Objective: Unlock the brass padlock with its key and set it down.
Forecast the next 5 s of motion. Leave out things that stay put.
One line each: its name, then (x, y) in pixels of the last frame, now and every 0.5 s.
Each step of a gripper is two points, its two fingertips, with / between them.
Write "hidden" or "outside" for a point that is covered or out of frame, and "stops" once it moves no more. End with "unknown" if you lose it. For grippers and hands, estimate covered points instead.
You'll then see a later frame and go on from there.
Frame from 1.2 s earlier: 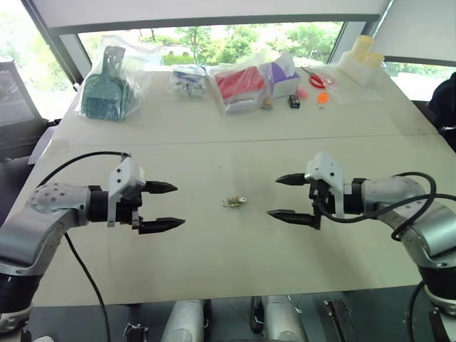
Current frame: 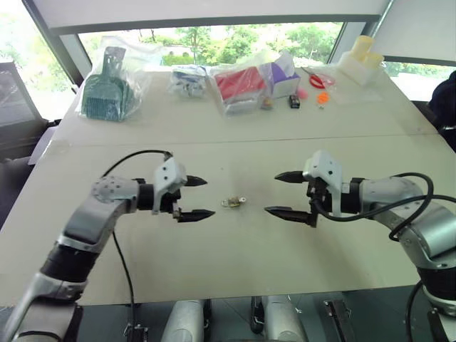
brass padlock: (232, 202) (229, 199) (226, 195) (224, 187) (226, 175) (227, 176) (227, 172) (225, 171) stops
small silver key: (242, 200) (239, 197) (236, 194) (234, 187) (237, 176) (238, 176) (238, 173) (236, 171) (233, 175) stops
left gripper: (208, 182)/(216, 212) (219, 185)/(225, 208) (224, 186)/(228, 201) (229, 183)/(231, 192) (232, 172)/(234, 181) (234, 172)/(235, 182) (233, 168)/(234, 178) (231, 166)/(232, 177) (228, 170)/(229, 180) stops
right gripper: (274, 178)/(264, 209) (272, 174)/(261, 205) (269, 169)/(257, 201) (263, 162)/(251, 195) (245, 155)/(238, 184) (237, 164)/(235, 177) (235, 170)/(235, 174) (232, 162)/(232, 176) (226, 155)/(229, 182) (225, 161)/(228, 176) (223, 162)/(225, 179)

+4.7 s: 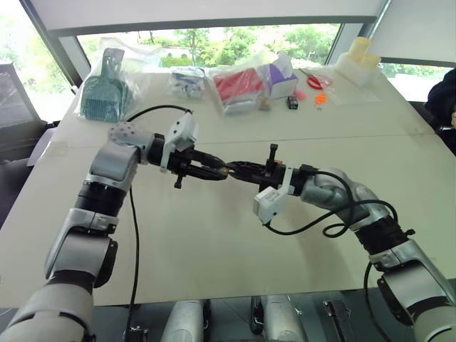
brass padlock: (221, 170) (222, 173) (221, 172) (221, 172) (219, 172) (219, 171) (221, 170) (221, 169) (229, 177) (234, 184) (234, 186)
small silver key: (232, 172) (233, 175) hidden hidden hidden hidden hidden hidden hidden (244, 191) (244, 191)
left gripper: (227, 166)/(227, 177) (228, 169)/(227, 180) (228, 167)/(227, 179) (229, 166)/(227, 181) (230, 159)/(227, 187) (219, 166)/(218, 175) (217, 170)/(216, 173) (215, 169)/(215, 172) (204, 172)/(204, 174) (198, 177)/(198, 180) (197, 180)/(197, 182)
right gripper: (226, 165)/(229, 173) (221, 160)/(223, 182) (221, 168)/(223, 178) (219, 170)/(221, 177) (218, 169)/(221, 176) (221, 168)/(223, 175) (222, 168)/(224, 175) (222, 167)/(224, 174) (229, 175)/(231, 181) (239, 174)/(241, 195) (252, 172)/(252, 205)

